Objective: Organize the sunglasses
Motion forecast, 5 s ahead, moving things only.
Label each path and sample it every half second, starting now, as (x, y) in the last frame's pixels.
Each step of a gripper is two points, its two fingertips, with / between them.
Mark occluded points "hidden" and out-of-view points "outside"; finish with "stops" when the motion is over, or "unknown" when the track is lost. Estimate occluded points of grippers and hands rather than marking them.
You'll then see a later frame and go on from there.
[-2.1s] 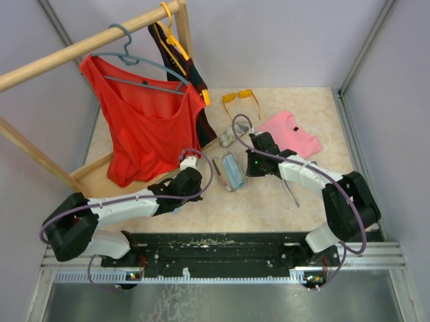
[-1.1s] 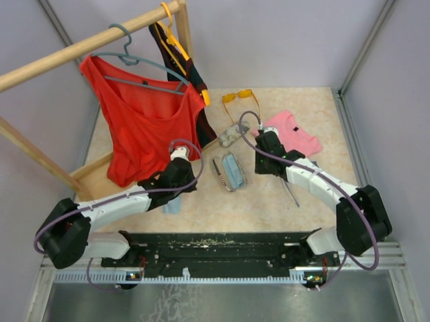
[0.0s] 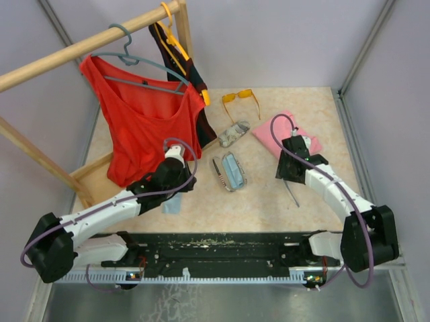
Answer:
grey sunglasses: (302, 177) (302, 177) (297, 178) (292, 179) stops
robot's right gripper: (281, 176)/(293, 178) (285, 184)/(291, 185) (285, 182)/(286, 182) (272, 173)/(275, 174) (280, 160)/(287, 162) (289, 161)/(303, 159) (286, 166)/(296, 163) (299, 159)/(310, 162) (319, 171)/(323, 173) (318, 176)/(320, 177) (319, 177)/(321, 179)

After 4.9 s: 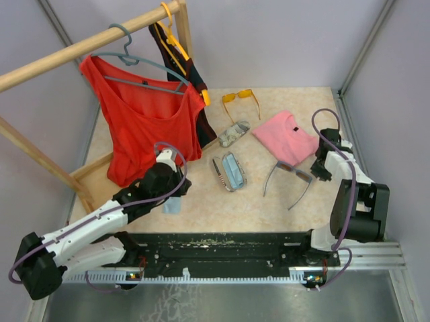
robot's right gripper: (318, 177)/(321, 179) (321, 174)/(323, 175) (321, 175)/(323, 176) (320, 175)/(322, 176) (317, 175)/(318, 176) (312, 178)/(312, 178) (305, 185)/(305, 186) (296, 158)/(303, 159) (286, 167)/(294, 166) (286, 172)/(293, 171) (287, 176)/(291, 176)

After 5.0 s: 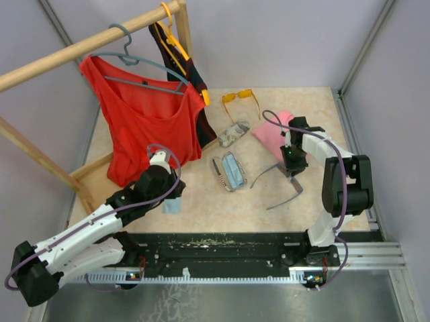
grey sunglasses: (282, 182) (273, 180) (264, 179) (259, 179) (259, 179) (260, 180) (265, 180) (272, 163) (269, 157) (267, 158) (268, 161)
robot's left gripper: (182, 184)/(184, 184) (182, 184)/(184, 184) (182, 184)/(184, 184) (182, 184)/(184, 184) (182, 184)/(184, 184) (182, 184)/(184, 184) (181, 183)/(183, 182) (182, 178)/(184, 178) (224, 181)/(226, 182) (244, 177)/(246, 178) (253, 171)/(255, 172)
robot's right gripper: (287, 176)/(291, 176) (278, 177)/(280, 177) (270, 180)/(276, 179) (270, 180)/(274, 179) (270, 178)/(273, 178) (270, 179)/(272, 178) (276, 179)/(277, 179) (286, 166)/(287, 166) (281, 158)/(282, 158) (279, 160)/(279, 160) (276, 162)/(276, 162)

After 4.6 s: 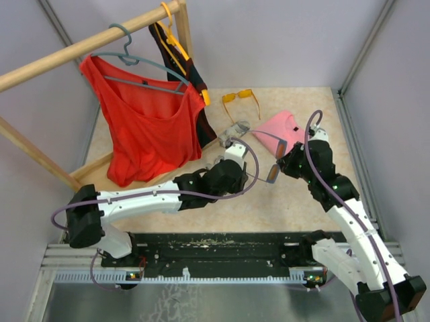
grey sunglasses: (267, 158) (268, 161) (268, 165) (268, 168) (265, 171) (264, 171) (262, 167) (261, 163) (262, 163) (261, 165) (261, 166)
robot's left gripper: (245, 176)/(247, 177) (255, 170)/(258, 171) (264, 167)/(267, 168) (250, 159)/(250, 159) (247, 120)/(247, 120) (249, 138)/(249, 138) (254, 151)/(254, 151) (257, 157)/(257, 157) (251, 162)/(251, 162) (201, 169)/(213, 170) (206, 184)/(220, 180)
robot's right gripper: (279, 160)/(279, 161) (275, 163)/(276, 163) (273, 166)/(273, 166) (280, 169)/(281, 170) (269, 173)/(270, 173) (269, 169)/(269, 169) (267, 165)/(268, 165) (265, 160)/(265, 160) (267, 160)/(268, 160) (267, 166)/(267, 166) (262, 164)/(263, 164)

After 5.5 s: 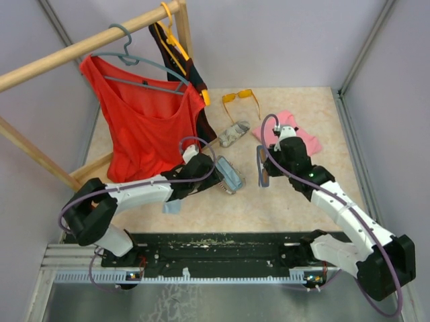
grey sunglasses: (263, 166) (264, 167) (265, 168) (261, 169) (260, 172) (260, 172) (260, 172) (257, 176) (257, 177) (256, 177) (252, 179)
open glasses case with blue lining: (226, 175) (226, 175) (226, 176) (227, 176) (227, 176) (227, 176) (228, 178) (224, 180) (224, 180) (222, 180) (213, 179)
robot's left gripper: (211, 181)/(222, 175) (211, 181)/(220, 176) (213, 178)/(219, 176) (207, 176)/(215, 175) (209, 179)/(219, 176) (215, 180)/(222, 178) (215, 179)/(219, 178) (206, 178)/(210, 177) (209, 179)/(216, 178) (210, 180)/(212, 180) (200, 179)/(202, 179)
robot's right gripper: (265, 164)/(265, 164) (266, 165)/(267, 165) (267, 165)/(267, 165) (263, 167)/(264, 167) (262, 169)/(263, 169) (262, 170)/(263, 170) (263, 170)/(263, 170) (259, 174)/(260, 174) (258, 175)/(259, 175) (258, 175)/(259, 175) (253, 177)/(254, 177)

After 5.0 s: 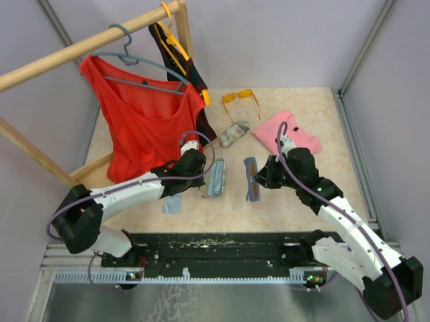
grey sunglasses: (252, 179) (248, 181) (244, 182) (238, 184) (232, 188) (227, 191) (223, 192) (220, 194) stops
open glasses case with blue lining: (213, 178) (213, 188) (213, 194) (214, 197) stops
robot's left gripper: (201, 178)/(203, 178) (200, 184)/(202, 184) (200, 192)/(202, 192) (201, 193)/(207, 194) (204, 195)/(213, 196) stops
robot's right gripper: (254, 177)/(254, 177) (249, 178)/(250, 178) (247, 183)/(248, 183) (238, 183)/(239, 183) (233, 187)/(234, 187) (229, 189)/(229, 189) (222, 189)/(222, 189) (220, 192)/(220, 192) (216, 192)/(217, 192) (217, 193)/(218, 193) (218, 194)/(220, 194)

